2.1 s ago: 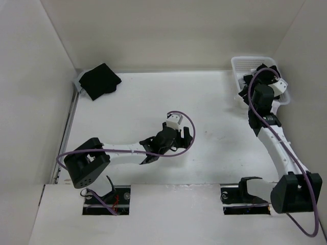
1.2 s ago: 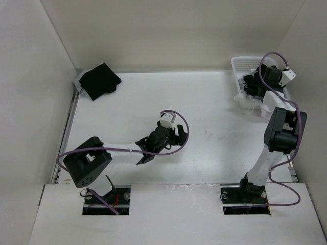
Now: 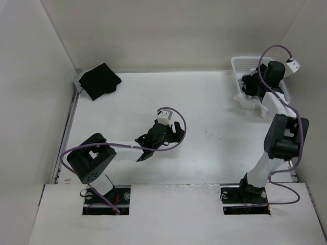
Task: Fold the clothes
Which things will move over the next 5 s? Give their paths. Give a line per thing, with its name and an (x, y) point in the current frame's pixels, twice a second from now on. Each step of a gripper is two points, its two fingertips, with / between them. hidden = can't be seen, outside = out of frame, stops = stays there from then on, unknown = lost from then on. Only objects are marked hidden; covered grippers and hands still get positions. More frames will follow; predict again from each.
black tank top: (261, 83) (218, 99) (200, 124) (193, 152) (192, 151) (190, 149) (182, 133) (181, 115) (183, 130) (177, 132) (176, 132)
robot's left gripper: (172, 129)/(185, 131) (150, 114)/(162, 112) (135, 117)/(146, 112) (163, 137)/(172, 138) (176, 152)/(182, 156) (162, 137)/(164, 137) (157, 126)/(159, 126) (136, 113)/(137, 113) (139, 128)/(141, 128) stops
robot's right gripper: (268, 72)/(268, 72) (245, 38)/(245, 38) (183, 103)/(189, 106) (191, 133)/(196, 134) (203, 142)/(211, 145) (203, 145)/(208, 147) (194, 110)/(194, 110) (207, 93)/(207, 93) (197, 93)/(197, 93) (192, 94)/(192, 94) (194, 150)/(198, 151)

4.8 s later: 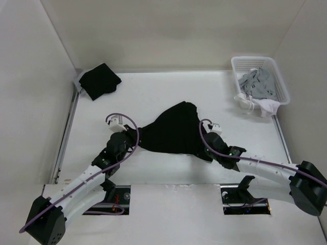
black tank top: (177, 132) (176, 132) (175, 132) (182, 132) (175, 136) (169, 134) (170, 126) stops
robot's left gripper: (139, 131)/(141, 130) (136, 131)/(138, 130) (137, 131)/(138, 130) (138, 125)/(139, 125) (116, 99)/(117, 98) (132, 92)/(134, 91) (123, 126)/(129, 122) (119, 145)/(125, 139) (127, 153)/(133, 150) (126, 156)/(129, 153) (129, 154)/(131, 153)
robot's right gripper: (193, 149)/(197, 150) (193, 152)/(196, 153) (193, 151)/(194, 151) (204, 127)/(204, 127) (222, 117)/(222, 117) (197, 96)/(197, 96) (198, 146)/(203, 147) (200, 147)/(207, 149) (200, 140)/(206, 142) (198, 138)/(205, 140) (197, 137)/(204, 139)

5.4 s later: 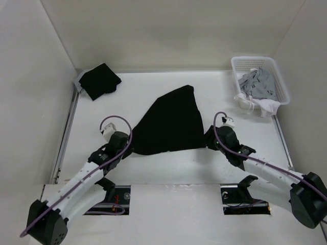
black tank top: (170, 125) (169, 123) (167, 123) (167, 123) (167, 123) (167, 123) (167, 123) (168, 122) (172, 118) (175, 115) (166, 111)
robot's left gripper: (129, 148)/(131, 147) (123, 137)/(124, 136) (120, 136)/(121, 135) (122, 135)/(122, 135) (122, 135)/(123, 134) (122, 135)/(123, 134) (123, 135)/(123, 135) (123, 135)/(124, 134) (121, 115)/(122, 114) (90, 77)/(91, 76) (120, 69)/(121, 68)
robot's right gripper: (200, 138)/(206, 140) (201, 144)/(207, 147) (198, 146)/(201, 148) (195, 148)/(197, 149) (198, 147)/(198, 147) (198, 148)/(201, 150) (197, 147)/(198, 149) (197, 146)/(197, 146) (205, 123)/(205, 123) (258, 82)/(258, 82) (206, 61)/(206, 61)

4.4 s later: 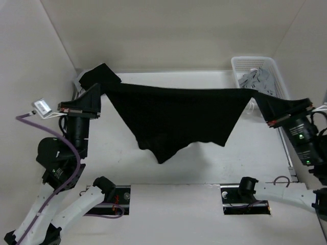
black tank top: (176, 115) (167, 112) (162, 99) (162, 80) (161, 118) (160, 114) (161, 107) (162, 99) stops
robot's left gripper: (98, 83)/(99, 83) (117, 65)/(118, 65) (103, 45)/(104, 44) (115, 88)/(116, 87) (112, 136)/(112, 135) (118, 110)/(119, 109) (122, 73)/(123, 72) (125, 89)/(131, 84) (119, 125)/(125, 118) (124, 120)/(127, 115) (125, 117)/(126, 116)
robot's right gripper: (253, 90)/(253, 90) (216, 58)/(216, 58) (207, 31)/(207, 31) (207, 84)/(207, 84) (201, 152)/(201, 152) (201, 117)/(201, 117) (200, 73)/(200, 73) (196, 88)/(196, 88) (198, 116)/(203, 119) (197, 116)/(201, 119) (197, 116)/(199, 119)

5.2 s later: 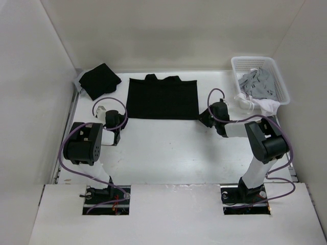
black tank top: (162, 99) (162, 99) (162, 99) (162, 99) (164, 111) (166, 124) (168, 136) (168, 124) (168, 124) (170, 131) (171, 133)
robot's left gripper: (125, 117)/(126, 116) (123, 118)/(125, 113) (123, 117)/(125, 113) (125, 116)/(125, 115) (110, 99)/(111, 99) (96, 109)/(96, 109) (125, 115)/(126, 114) (126, 98)/(127, 97) (120, 120)/(121, 119) (120, 141)/(122, 139) (147, 137)/(150, 135)
robot's right gripper: (197, 117)/(199, 119) (196, 116)/(198, 118) (196, 117)/(197, 118) (197, 117)/(197, 117) (205, 105)/(205, 105) (217, 123)/(217, 123) (206, 114)/(206, 114) (206, 96)/(206, 96) (212, 125)/(212, 125) (213, 133)/(216, 137) (206, 126)/(211, 131)

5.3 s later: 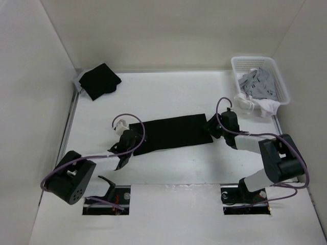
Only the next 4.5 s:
black tank top: (171, 133) (162, 136) (164, 137) (166, 138) (173, 137) (160, 136) (154, 137) stops
robot's left gripper: (144, 137)/(146, 135) (124, 128)/(127, 124) (148, 129)/(152, 127) (148, 123)/(151, 121) (144, 120)/(148, 118) (129, 115)/(133, 113) (126, 117)/(129, 114) (135, 122)/(139, 120) (135, 122)/(138, 119) (127, 119)/(130, 116)
robot's right gripper: (201, 126)/(206, 130) (190, 140)/(197, 143) (196, 135)/(202, 139) (198, 138)/(198, 138) (201, 129)/(201, 129) (154, 126)/(154, 126) (140, 134)/(147, 134) (156, 133)/(156, 133) (152, 137)/(152, 137) (138, 154)/(138, 154)

